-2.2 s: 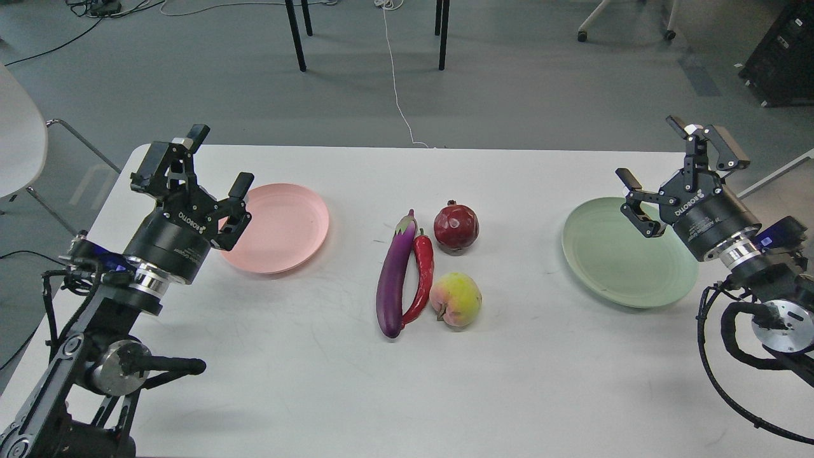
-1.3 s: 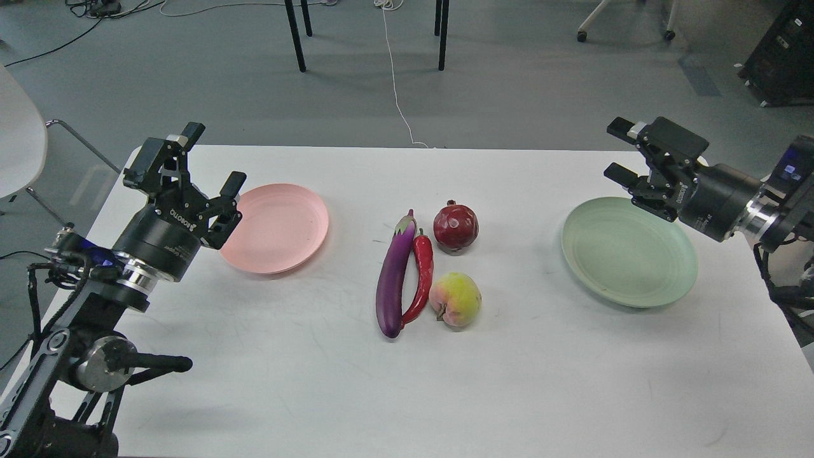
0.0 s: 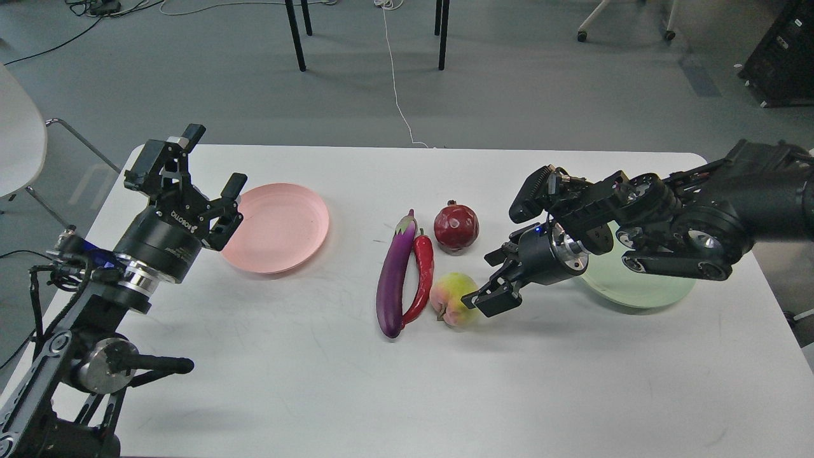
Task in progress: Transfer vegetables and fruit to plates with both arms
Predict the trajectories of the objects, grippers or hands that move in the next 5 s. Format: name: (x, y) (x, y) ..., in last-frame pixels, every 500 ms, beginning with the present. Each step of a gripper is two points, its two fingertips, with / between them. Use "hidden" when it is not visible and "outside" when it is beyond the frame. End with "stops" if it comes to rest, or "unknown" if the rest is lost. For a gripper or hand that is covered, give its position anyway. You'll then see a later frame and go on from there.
yellow-pink peach: (455, 299) (454, 300) (462, 280) (538, 241) (644, 232) (638, 223) (631, 215) (633, 219) hidden hidden hidden
robot's right gripper: (467, 304)/(488, 266) (449, 315)/(469, 278) (447, 306)/(458, 285) (531, 221)/(546, 203) (637, 239)/(655, 221) (629, 236)/(650, 214) (621, 227)/(653, 193) (511, 189)/(542, 155) (459, 235)/(485, 199) (453, 238)/(478, 202) (451, 242)/(476, 209)

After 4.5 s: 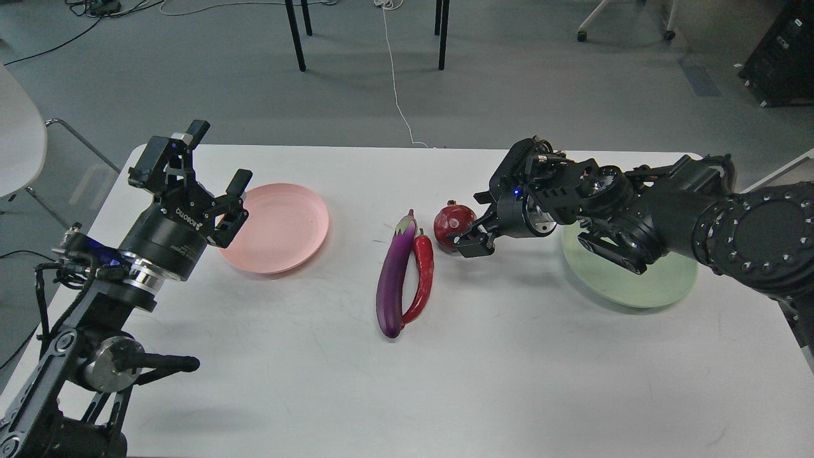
dark red pomegranate: (455, 226) (455, 225) (453, 221) (490, 208) (569, 215) (587, 237) (605, 259) stops
robot's left gripper: (209, 125)/(252, 170) (208, 126)/(251, 171) (208, 126)/(250, 172) (206, 125)/(248, 171) (202, 125)/(244, 171) (202, 125)/(244, 171) (185, 111)/(223, 158) (160, 48)/(213, 104) (435, 232)/(400, 212) (418, 275)/(383, 246) (417, 285)/(380, 261)
robot's right gripper: (452, 239)/(477, 203) (452, 241)/(477, 208) (456, 236)/(470, 217) (466, 210)/(480, 191) (583, 236)/(598, 217) (605, 271)/(630, 237) (580, 205)/(613, 174) (589, 77)/(587, 123) (652, 96)/(619, 145) (662, 96)/(627, 145) (643, 97)/(608, 147)

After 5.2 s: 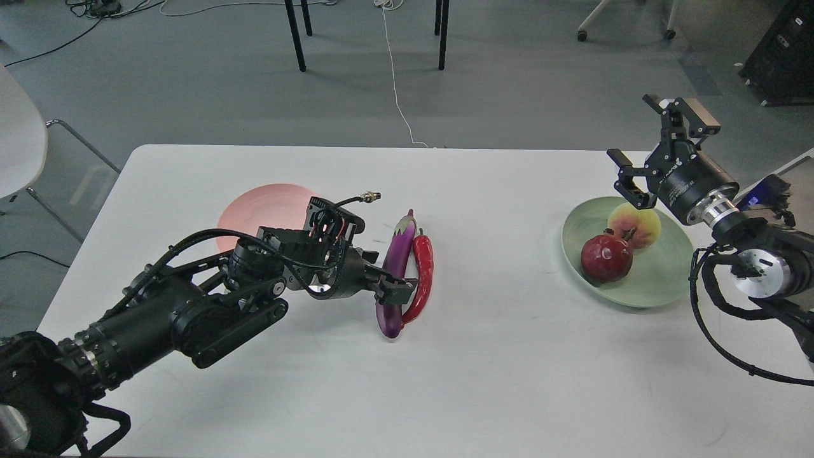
purple eggplant: (394, 276) (394, 272) (344, 222) (279, 216) (247, 224) stops
red chili pepper: (421, 277) (426, 280) (426, 280) (426, 280) (426, 280) (426, 280) (426, 280) (426, 280) (426, 280) (380, 235) (310, 224)
robot's left gripper: (413, 288)/(378, 266) (397, 280)/(391, 276) (371, 226)/(364, 223) (270, 223)/(257, 220) (271, 225)/(228, 217) (383, 226)/(344, 205) (431, 285)/(398, 251) (457, 302)/(423, 269) (431, 288)/(428, 285) (401, 252)/(397, 250) (305, 224)/(289, 215)
robot's right gripper: (646, 98)/(611, 147) (645, 98)/(610, 148) (641, 101)/(607, 150) (628, 102)/(595, 152) (631, 101)/(598, 151) (632, 106)/(597, 155) (659, 124)/(622, 173) (669, 124)/(631, 173) (670, 123)/(631, 172) (676, 117)/(636, 167) (666, 116)/(626, 165)

